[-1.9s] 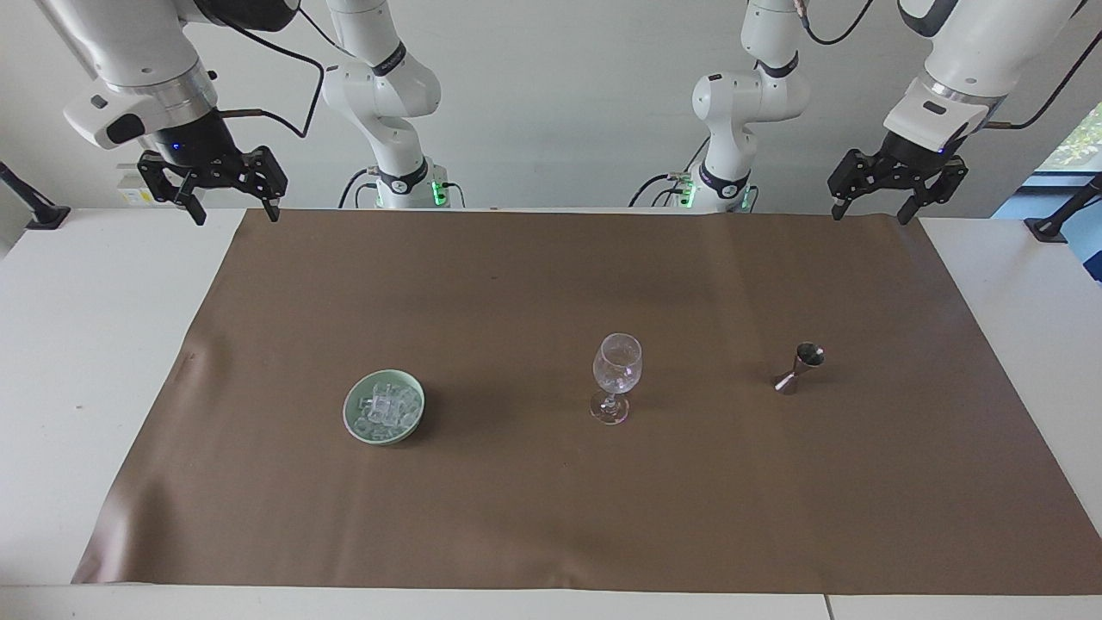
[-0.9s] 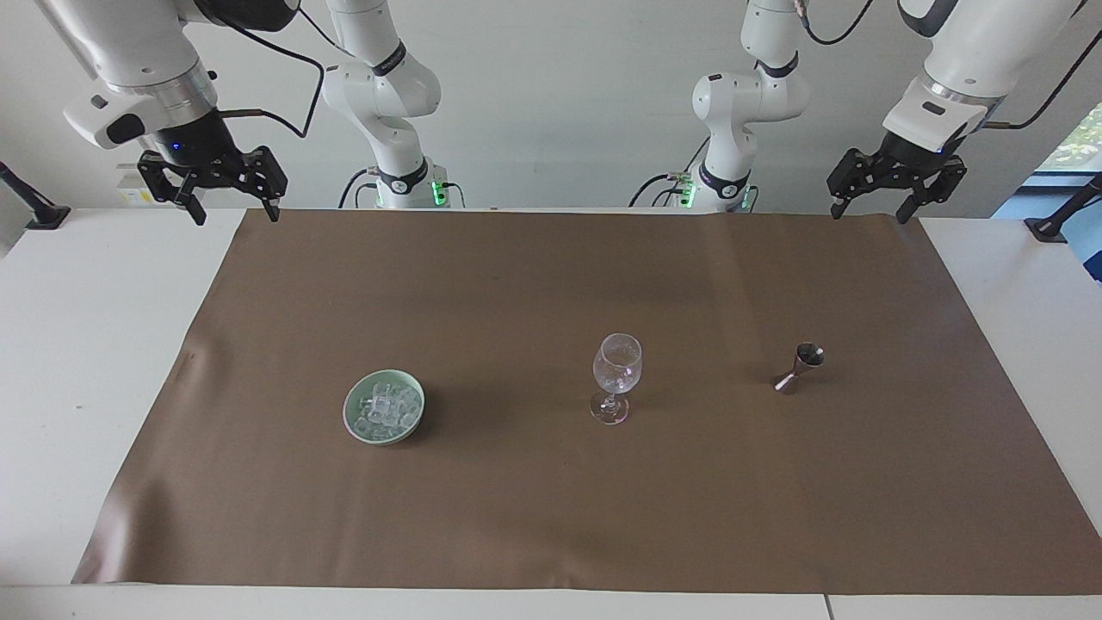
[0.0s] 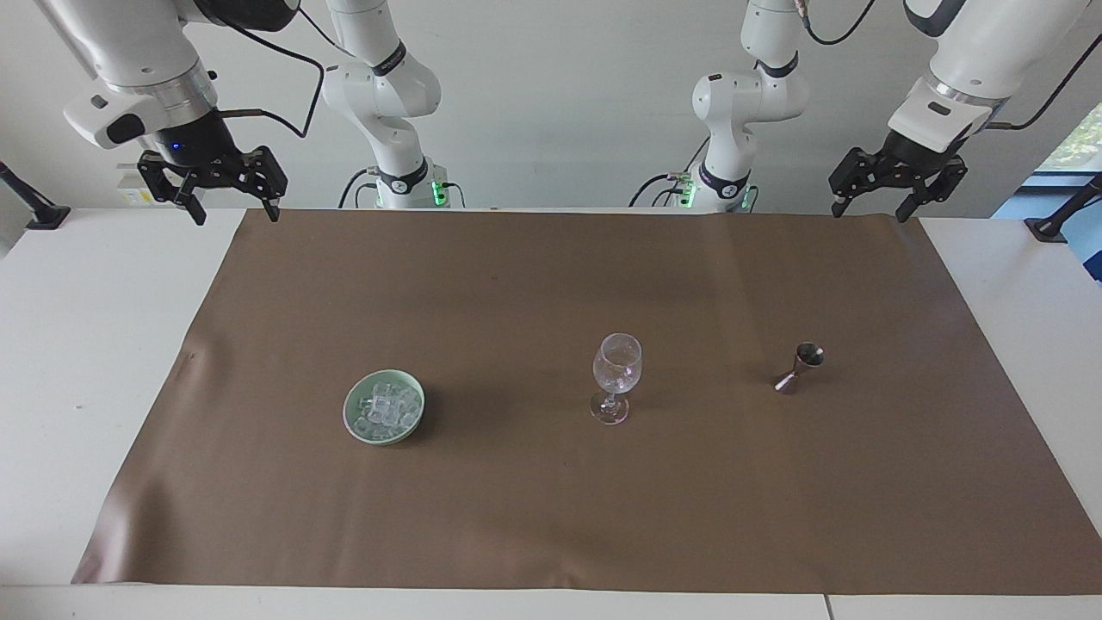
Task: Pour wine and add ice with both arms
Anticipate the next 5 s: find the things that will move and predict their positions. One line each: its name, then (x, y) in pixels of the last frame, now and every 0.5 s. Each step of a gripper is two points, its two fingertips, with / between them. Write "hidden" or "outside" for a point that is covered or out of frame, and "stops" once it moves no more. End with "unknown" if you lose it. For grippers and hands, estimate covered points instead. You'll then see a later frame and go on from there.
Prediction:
robot's left gripper: (844, 213)/(903, 216) (834, 223)/(881, 216) (851, 261)/(879, 239) (861, 276)/(875, 245) (858, 304)/(862, 265) (859, 326)/(855, 285) (857, 349)/(847, 306) (859, 371)/(844, 326) (850, 384)/(832, 339) (834, 387)/(815, 344) (825, 392)/(804, 350)

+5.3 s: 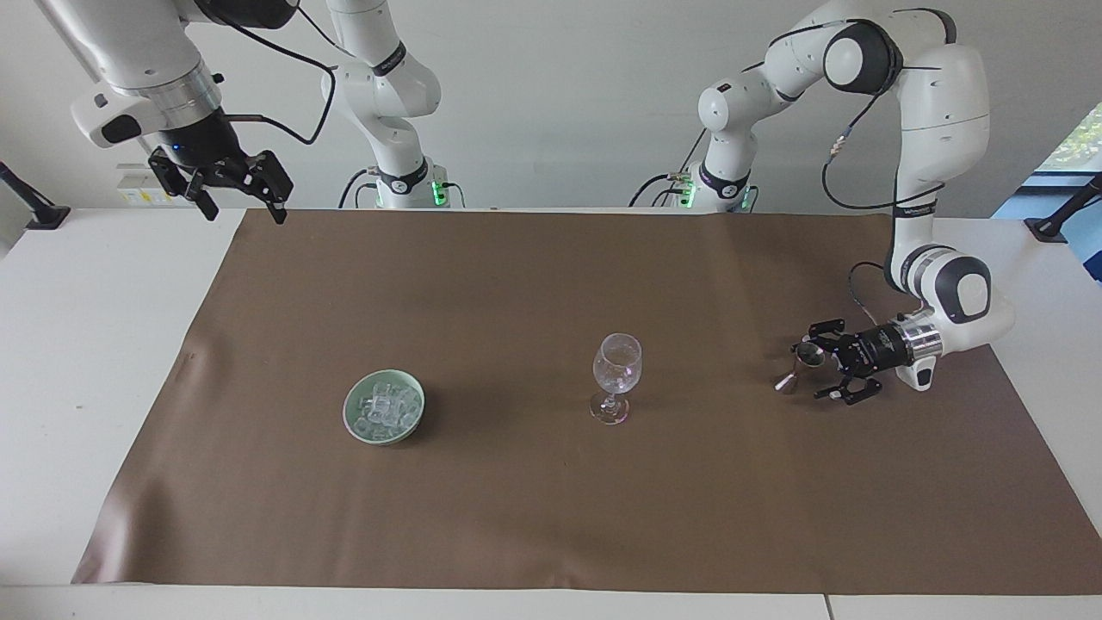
metal jigger: (799, 367) (799, 367) (799, 367) (799, 367) (799, 367) (799, 367) (801, 369) (800, 369) (792, 365) (769, 353) (736, 339)
robot's left gripper: (819, 395)/(797, 353) (811, 399)/(789, 356) (807, 396)/(788, 360) (801, 392)/(788, 366) (800, 390)/(788, 368) (797, 387)/(789, 372) (795, 384)/(790, 374) (794, 384)/(789, 374) (791, 382)/(786, 373) (763, 369)/(760, 359) (728, 357)/(725, 346)

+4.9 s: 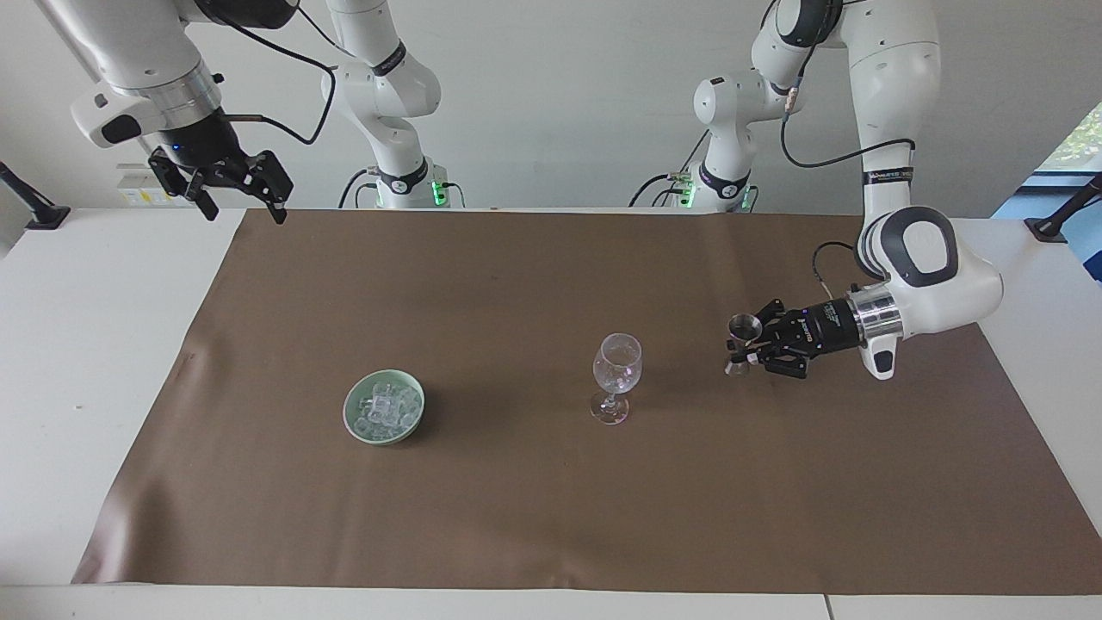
metal jigger: (740, 341) (718, 331) (702, 333) (691, 340) (678, 348) (672, 353) stops
robot's left gripper: (734, 359)/(731, 349) (707, 346)/(705, 335) (698, 351)/(694, 340) (685, 359)/(681, 348) (675, 366)/(670, 354) (675, 373)/(669, 363) stops

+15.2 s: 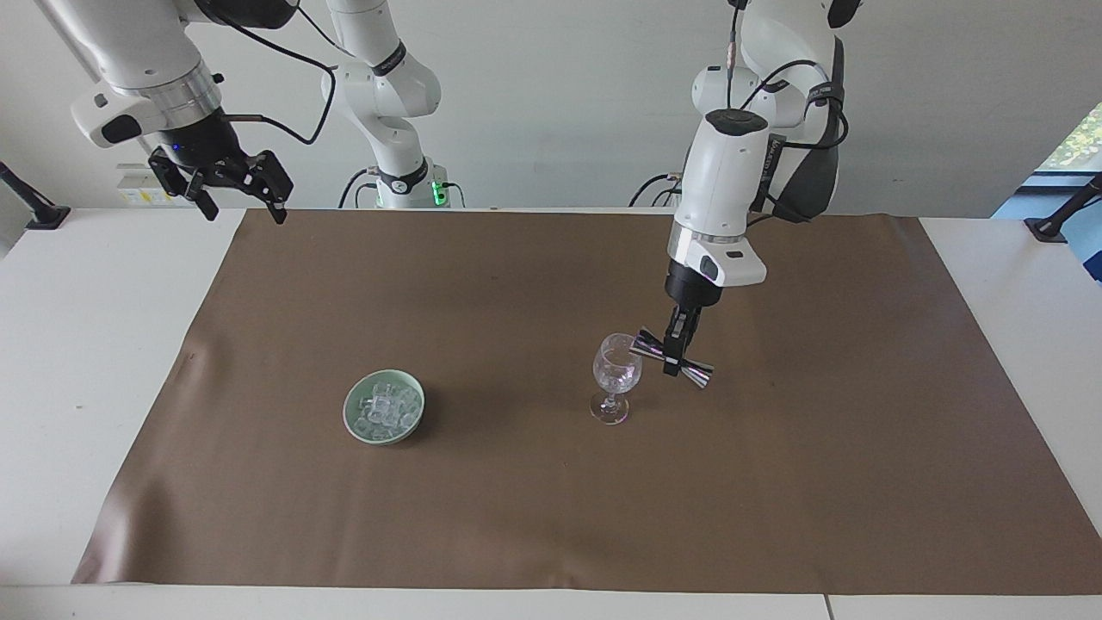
metal jigger: (672, 358) (680, 341) (700, 328) (731, 325) (743, 332) (780, 350) (794, 363) (800, 371) (803, 373) stops
robot's left gripper: (672, 374)/(675, 368) (678, 353)/(680, 345) (699, 338)/(699, 328) (727, 340)/(726, 329) (757, 356)/(754, 345) (787, 373)/(783, 362) (792, 383)/(788, 373) (795, 388)/(791, 377) stops
robot's right gripper: (215, 216)/(279, 219) (215, 216)/(279, 219) (215, 216)/(279, 219) (215, 216)/(279, 219) (215, 216)/(279, 219) (215, 216)/(279, 219) (215, 216)/(279, 219) (217, 216)/(281, 219) (266, 255)/(324, 258) (336, 344)/(387, 344) (349, 376)/(399, 376)

